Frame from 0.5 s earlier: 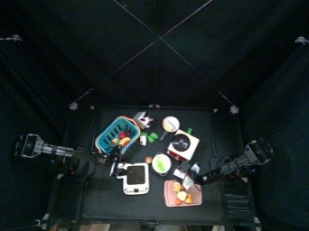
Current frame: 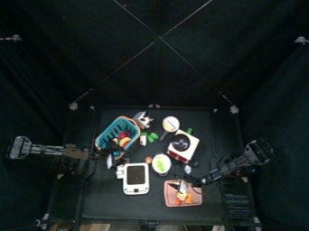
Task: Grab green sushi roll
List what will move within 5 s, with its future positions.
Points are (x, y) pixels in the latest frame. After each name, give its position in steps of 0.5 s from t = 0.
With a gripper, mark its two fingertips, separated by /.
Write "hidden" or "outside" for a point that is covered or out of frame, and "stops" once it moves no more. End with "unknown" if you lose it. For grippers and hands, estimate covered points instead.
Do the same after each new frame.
teal basket with orange handles: (118, 137) (118, 138) (117, 138) (118, 139) (118, 139) (117, 141) (116, 143) (115, 143) (117, 144) (120, 143) (120, 144)
robot's left gripper: (127, 151)/(128, 162) (119, 141)/(122, 152) (113, 138)/(116, 148) (114, 139)/(115, 150) (119, 130)/(118, 141) (118, 141)/(114, 151) (117, 144)/(112, 153) (118, 146)/(112, 154) (119, 147)/(114, 154) (123, 145)/(117, 153) (123, 147)/(116, 155)
robot's right gripper: (169, 184)/(172, 173) (160, 163)/(165, 153) (157, 154)/(163, 145) (157, 154)/(163, 145) (156, 154)/(162, 145) stops

